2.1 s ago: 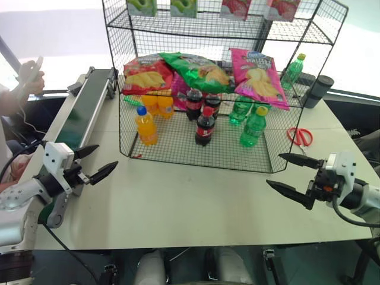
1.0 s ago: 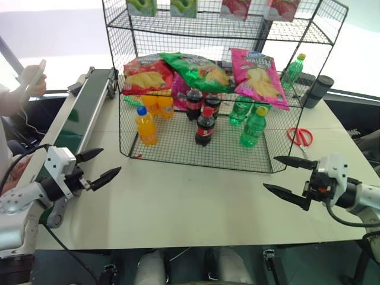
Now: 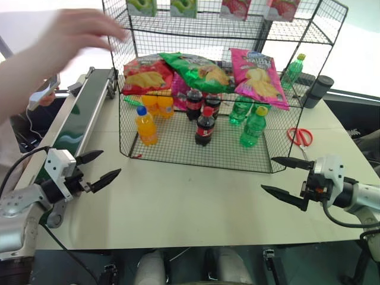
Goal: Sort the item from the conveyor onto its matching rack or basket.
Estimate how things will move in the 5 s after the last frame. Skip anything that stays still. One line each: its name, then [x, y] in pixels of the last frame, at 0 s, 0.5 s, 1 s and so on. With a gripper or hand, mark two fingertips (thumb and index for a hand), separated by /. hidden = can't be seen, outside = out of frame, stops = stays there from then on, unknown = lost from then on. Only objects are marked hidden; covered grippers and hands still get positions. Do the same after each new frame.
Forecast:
pink chip bag: [257, 77] [257, 78] [262, 84] [95, 95] [66, 56] [90, 75] [91, 85] [82, 99] [74, 115] [66, 132] [57, 143]
left gripper: [104, 151]/[122, 169] [103, 147]/[122, 165] [104, 150]/[122, 167] [103, 152]/[123, 169] [104, 154]/[122, 172] [98, 156]/[117, 173] [75, 150]/[99, 167] [36, 156]/[64, 177] [21, 163]/[47, 186] [17, 164]/[40, 189] [22, 167]/[41, 184]
right gripper: [271, 159]/[260, 185] [271, 159]/[261, 186] [269, 159]/[259, 185] [268, 157]/[258, 185] [264, 158]/[256, 185] [260, 158]/[252, 186] [236, 150]/[229, 178] [204, 151]/[200, 180] [193, 158]/[192, 188] [192, 163]/[192, 195] [193, 162]/[193, 193]
hand on the left: [46, 82]/[58, 87] outside outside [49, 73]/[57, 83] [20, 65]/[27, 77] [17, 60]/[25, 73] [20, 60]/[30, 71] [29, 60]/[37, 71] [32, 62]/[40, 73] stops
hand on the right: [112, 49]/[127, 36] [235, 62]/[249, 51] [245, 61]/[256, 56] [89, 43]/[102, 39] [50, 37]/[58, 33] [97, 71]/[103, 75] [83, 67]/[94, 76] [30, 114]/[41, 120] [26, 156]/[31, 156] [24, 160]/[25, 166] [24, 158]/[26, 164]

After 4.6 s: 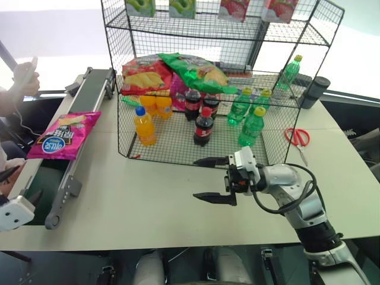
pink chip bag: [64, 136] [56, 145] [48, 154] [47, 155] [91, 159] [155, 169] [172, 165] [194, 166] [248, 127] [280, 84] [270, 77]
left gripper: [20, 166]/[43, 189] [22, 168]/[40, 182] [24, 170]/[36, 175] [32, 161]/[39, 161] [75, 151]/[80, 150] [133, 151]/[138, 152] [146, 144]/[151, 145] [142, 148]/[147, 156] [144, 148]/[151, 168] [159, 138]/[169, 160] [166, 135]/[179, 157]
right gripper: [192, 163]/[192, 194] [194, 161]/[193, 193] [195, 160]/[193, 191] [196, 158]/[194, 189] [200, 163]/[199, 191] [205, 174]/[207, 198] [205, 182]/[205, 199] [215, 188]/[212, 196] [261, 153]/[258, 158] [295, 95]/[290, 100] [293, 76]/[285, 82]
hand on the left: [31, 64]/[39, 74] [33, 64]/[42, 75] [36, 64]/[44, 75] [36, 64]/[44, 75] [35, 65]/[42, 76] [35, 65]/[43, 76] [36, 65]/[46, 78] [39, 67]/[51, 79] [45, 67]/[55, 78] [43, 68]/[51, 79] [38, 69]/[47, 80]
hand on the right: [24, 159]/[26, 165] [24, 158]/[26, 164] [24, 157]/[26, 163] [24, 156]/[26, 163] outside outside [27, 157]/[31, 158] [29, 155]/[34, 156] [32, 153]/[37, 154] [29, 155]/[34, 156] [27, 157]/[32, 157]

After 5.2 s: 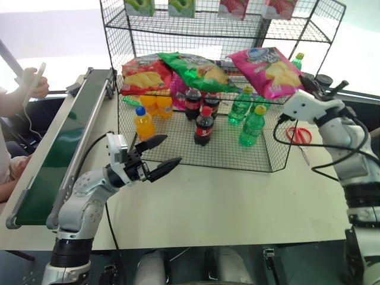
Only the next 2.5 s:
pink chip bag: [268, 72] [259, 76] [260, 81] [260, 78] [261, 71] [256, 74]
left gripper: [168, 136]/[182, 157] [166, 136]/[181, 158] [169, 141]/[183, 163] [169, 141]/[184, 163] [171, 142]/[186, 165] [172, 143]/[187, 166]
right gripper: [293, 72]/[284, 78] [308, 58]/[276, 77] [293, 74]/[276, 94] [289, 77]/[275, 90] [287, 76]/[275, 83] [290, 74]/[274, 83]

